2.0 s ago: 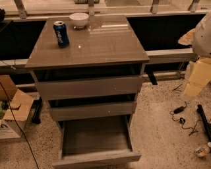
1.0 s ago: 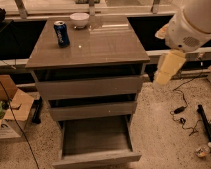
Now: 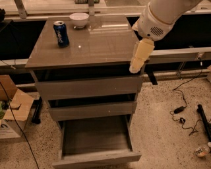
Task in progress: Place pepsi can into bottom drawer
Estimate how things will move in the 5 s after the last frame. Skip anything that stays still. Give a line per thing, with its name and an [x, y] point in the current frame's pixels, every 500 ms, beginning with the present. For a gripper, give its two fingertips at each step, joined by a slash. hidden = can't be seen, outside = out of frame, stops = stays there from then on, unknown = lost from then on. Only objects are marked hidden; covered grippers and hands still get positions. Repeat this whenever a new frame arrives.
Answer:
blue pepsi can: [61, 34] [61, 34] [61, 34] [61, 34] [61, 34] [61, 34] [61, 34] [61, 34] [61, 34] [60, 35] [57, 35]
robot gripper with yellow fingers: [133, 71]/[133, 64] [119, 65]/[119, 57] [105, 58]/[106, 52] [94, 52]/[94, 46] [86, 48]/[87, 41] [83, 49]/[84, 42] [74, 51]/[75, 43] [64, 51]/[67, 41] [59, 49]/[61, 38] [56, 47]/[58, 36] [55, 41]/[57, 32]

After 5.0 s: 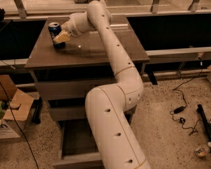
blue pepsi can: [57, 35] [55, 34] [54, 35] [63, 35] [70, 36] [79, 25] [88, 16] [89, 21] [93, 33] [99, 54] [103, 78]
robot gripper with yellow fingers: [55, 41]/[57, 32] [55, 39]/[57, 31] [53, 39]/[56, 32] [63, 39]/[65, 32] [72, 40]/[72, 33] [80, 31]/[81, 24] [89, 22]/[90, 15] [90, 27]/[91, 19] [94, 39]/[95, 31] [100, 60]/[100, 51] [103, 84]/[104, 75]

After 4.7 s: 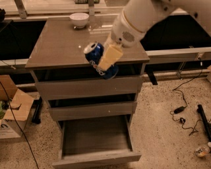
blue pepsi can: [101, 61] [105, 87] [105, 100] [103, 108] [102, 117] [101, 124] [103, 126] [99, 127] [95, 129] [95, 133] [94, 136]
robot gripper with yellow fingers: [101, 67]/[102, 58] [104, 92]/[105, 84] [104, 106]/[105, 97] [102, 114]/[103, 106] [100, 122]/[101, 115] [100, 129]/[101, 121] [101, 130]/[103, 123] [97, 132]/[99, 125] [93, 134]/[95, 127] [92, 136]/[95, 130] [92, 139]/[95, 133]

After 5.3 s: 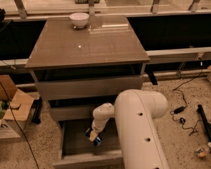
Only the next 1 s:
blue pepsi can: [94, 137] [95, 142] [97, 146]
robot gripper with yellow fingers: [91, 140]/[94, 134] [93, 145]/[96, 139] [94, 148]/[98, 144]

